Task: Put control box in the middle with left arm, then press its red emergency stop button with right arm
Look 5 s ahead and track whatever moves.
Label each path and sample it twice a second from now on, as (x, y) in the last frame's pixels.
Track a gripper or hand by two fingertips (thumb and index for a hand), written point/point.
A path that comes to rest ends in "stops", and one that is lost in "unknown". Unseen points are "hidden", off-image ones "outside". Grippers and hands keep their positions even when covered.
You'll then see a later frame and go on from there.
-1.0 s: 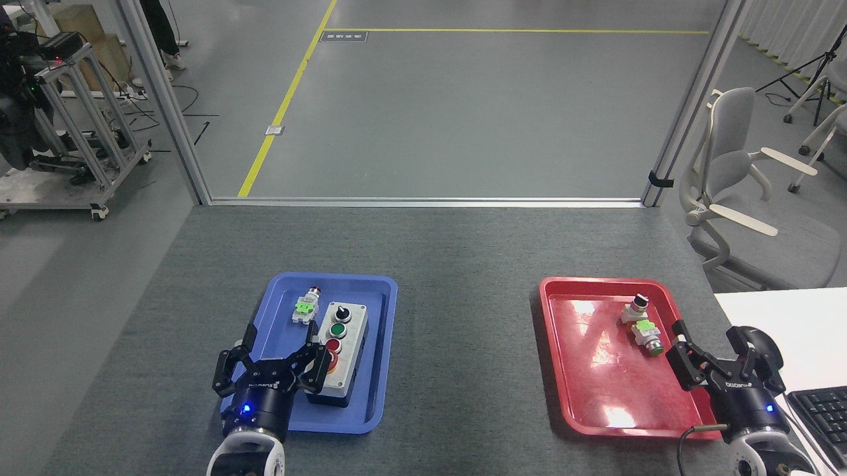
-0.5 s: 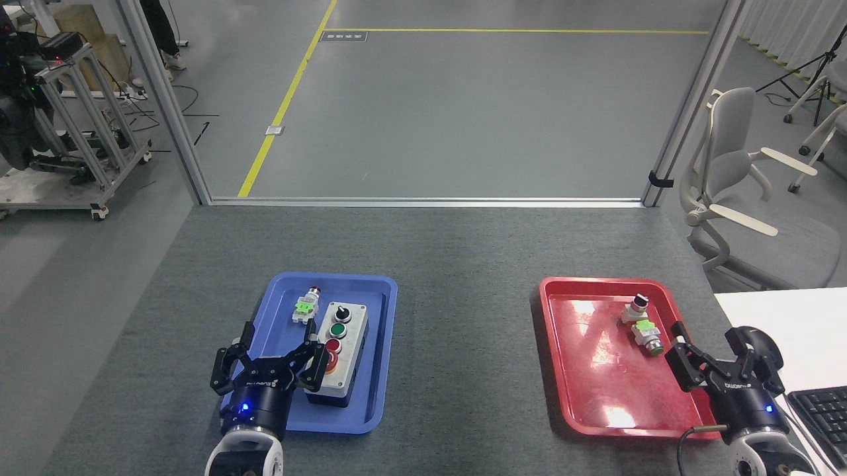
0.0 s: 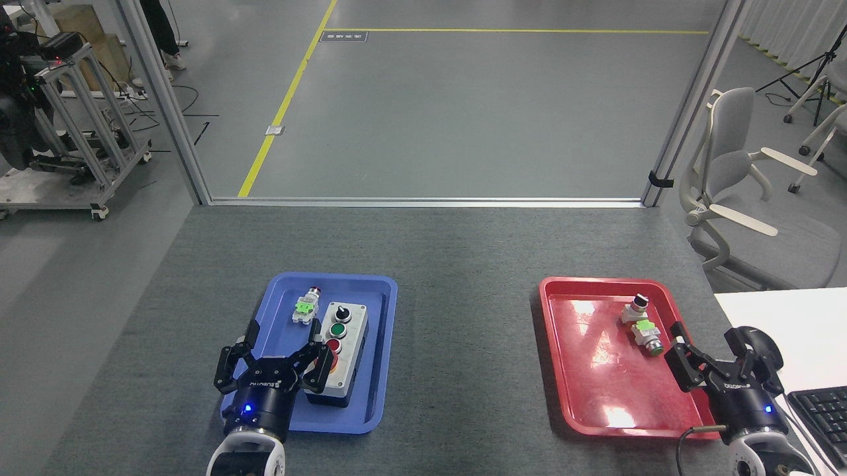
grey control box with buttons: (336, 353) (336, 353) (336, 353) (336, 353) (336, 353) (331, 348) (400, 314) (440, 332) (435, 357) (436, 366) (438, 369)
left robot hand: (316, 321)/(253, 323) (330, 327)/(267, 325) (341, 351)/(280, 346) (355, 363)/(296, 354) (358, 377)/(299, 373) (352, 384)/(294, 383) (421, 359)/(361, 352) (461, 373)/(400, 366) (459, 393)/(399, 391) (461, 399)/(398, 397) (445, 383)/(381, 384)
robot's left gripper: (253, 322)/(310, 319) (268, 324)/(323, 324) (283, 344)/(338, 348) (300, 354)/(352, 360) (303, 368)/(352, 372) (325, 367)/(325, 367) (383, 324)/(383, 324) (441, 358)/(441, 358) (428, 374)/(428, 374) (428, 382)/(432, 382) (406, 380)/(459, 384)

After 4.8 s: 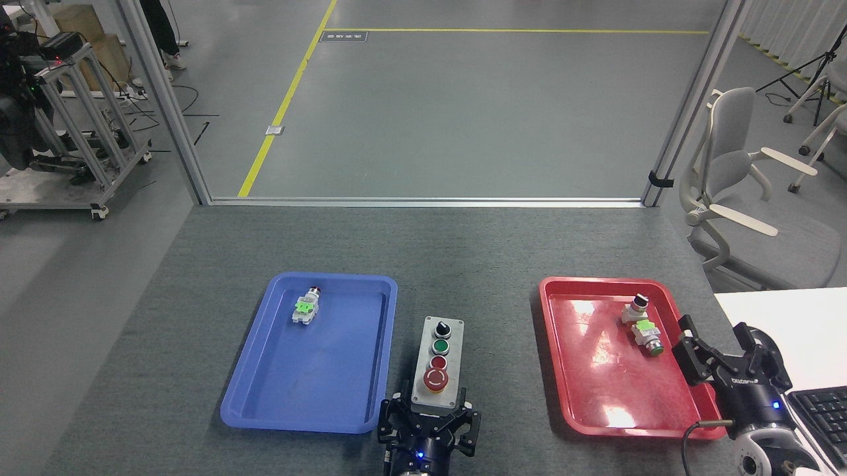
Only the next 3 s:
left robot hand: (463, 394)/(398, 395) (410, 363)/(347, 363) (329, 328)/(267, 329) (225, 313)/(162, 316) (217, 318)/(157, 321) (235, 321)/(175, 323) (247, 321)/(185, 321)
right robot hand: (676, 346)/(684, 317) (649, 327)/(654, 296) (581, 319)/(579, 289) (457, 360)/(448, 338) (426, 381)/(418, 361) (465, 343)/(458, 321) (517, 291)/(512, 266)
robot's left gripper: (405, 382)/(458, 386) (405, 363)/(461, 369) (265, 323)/(322, 322) (152, 316)/(208, 312) (147, 318)/(202, 314) (190, 324)/(245, 322) (183, 319)/(241, 317)
robot's right gripper: (735, 321)/(684, 316) (736, 310)/(702, 307) (572, 274)/(572, 274) (422, 359)/(422, 359) (417, 368)/(417, 368) (451, 333)/(417, 364) (607, 260)/(564, 265)

